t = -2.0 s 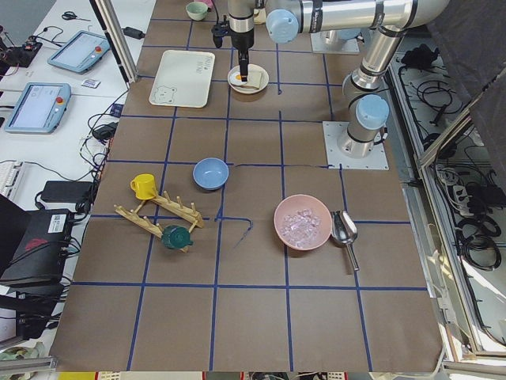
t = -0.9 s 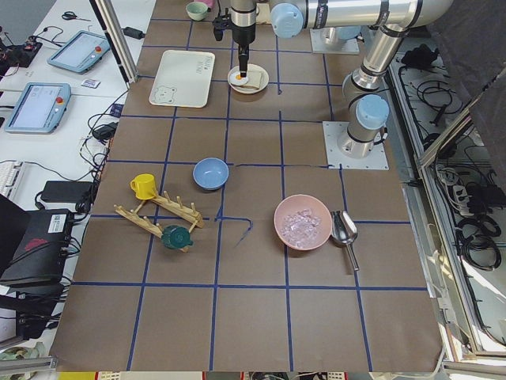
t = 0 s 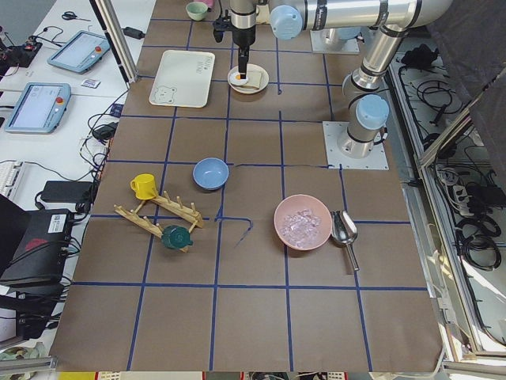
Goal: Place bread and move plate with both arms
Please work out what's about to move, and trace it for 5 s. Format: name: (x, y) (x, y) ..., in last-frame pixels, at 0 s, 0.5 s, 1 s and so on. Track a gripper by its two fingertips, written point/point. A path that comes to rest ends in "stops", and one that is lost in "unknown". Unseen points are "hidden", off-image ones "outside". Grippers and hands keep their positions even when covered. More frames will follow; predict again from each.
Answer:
robot's right gripper: outside outside outside (230, 4)/outside (233, 16)/(236, 3) (239, 15)/(240, 7) (243, 13)/(244, 5) (245, 15)/(247, 8) (246, 13)/(247, 12) (243, 7)/(243, 6) (232, 5)/(232, 5)

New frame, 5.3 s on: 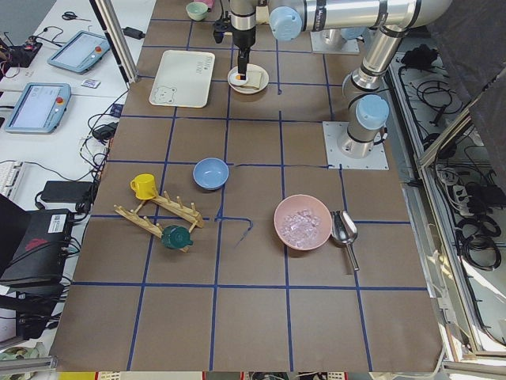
robot's left gripper: (244, 80)/(246, 64) (243, 81)/(245, 65) (243, 81)/(245, 65) (243, 82)/(245, 65) (243, 82)/(245, 66) (241, 84)/(243, 68) (234, 87)/(235, 70) (236, 91)/(237, 73) (236, 96)/(238, 80) (239, 97)/(242, 86) (238, 96)/(240, 86)
robot's right gripper: (234, 20)/(234, 20) (248, 47)/(248, 47) (250, 60)/(250, 60) (251, 63)/(251, 62) (242, 58)/(245, 49) (222, 20)/(222, 7) outside outside outside stops

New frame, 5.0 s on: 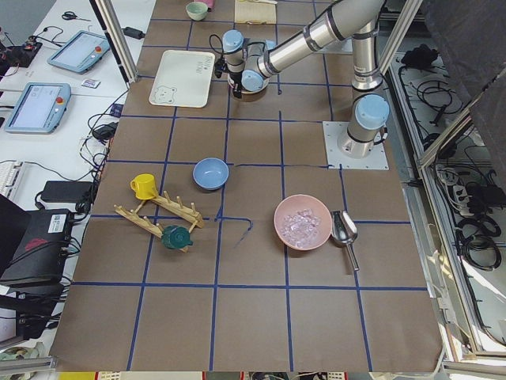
round cream plate: (248, 78) (248, 78) (248, 78) (248, 78) (248, 78) (243, 74) (236, 67) (223, 64) (200, 66) (184, 69) (179, 74)
robot's left gripper: (238, 96)/(240, 86) (234, 94)/(236, 85) (236, 97)/(238, 88) (239, 99)/(241, 90) (241, 98)/(242, 91) (241, 92)/(241, 91) (235, 83)/(235, 82) (222, 79)/(222, 78) (191, 80)/(191, 80) (175, 87)/(175, 86) (174, 88)/(174, 87)

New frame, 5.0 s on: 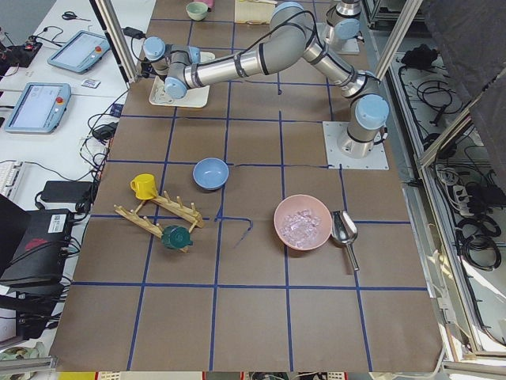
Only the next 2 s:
robot's left gripper: (174, 88)/(174, 87) (175, 89)/(177, 77) (176, 89)/(180, 72) (190, 78)/(193, 61) (216, 70)/(218, 52)

